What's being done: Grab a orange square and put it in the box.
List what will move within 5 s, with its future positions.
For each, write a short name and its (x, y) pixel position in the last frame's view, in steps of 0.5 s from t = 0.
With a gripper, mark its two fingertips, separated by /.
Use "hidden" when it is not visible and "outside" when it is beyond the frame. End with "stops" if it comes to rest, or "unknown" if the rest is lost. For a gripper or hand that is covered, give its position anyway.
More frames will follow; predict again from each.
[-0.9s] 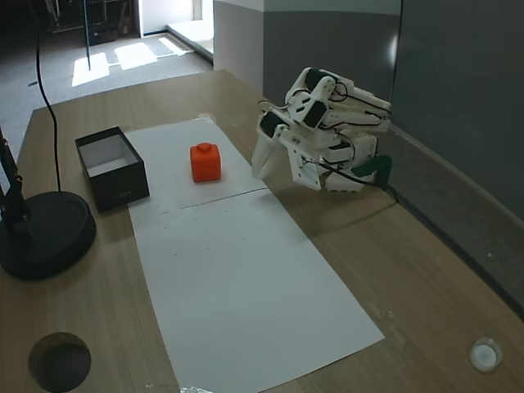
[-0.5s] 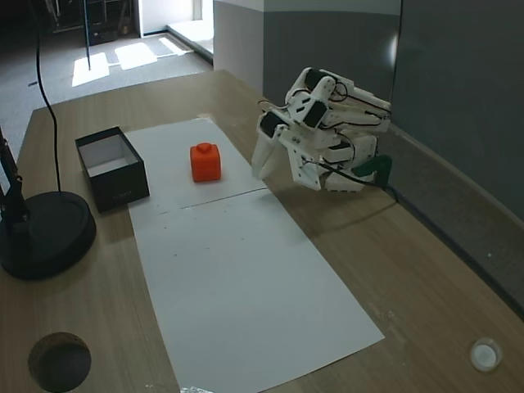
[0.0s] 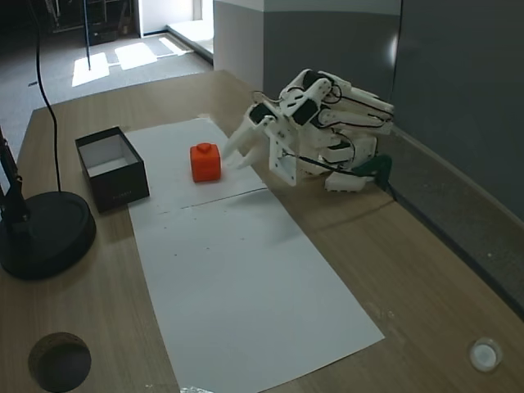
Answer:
orange block: (206, 163) (206, 163) (206, 163) (206, 163) (202, 160) (161, 130) (116, 121) (112, 138) (113, 153) (115, 167) (115, 167)
white robot gripper: (222, 159)/(237, 168) (201, 124)/(229, 137) (181, 115)/(219, 128) (174, 140)/(216, 150) (179, 155)/(215, 161) (144, 125)/(171, 134) (102, 114)/(124, 127) (97, 131)/(121, 143) outside outside outside

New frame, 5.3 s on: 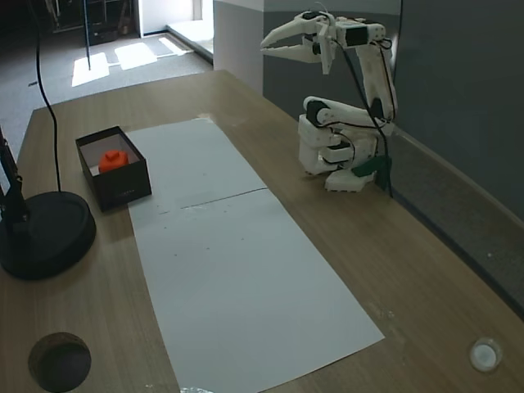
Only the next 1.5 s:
white robot gripper: (261, 46)/(261, 52) (252, 108)/(254, 114) (250, 156)/(253, 161) (252, 181)/(258, 183)

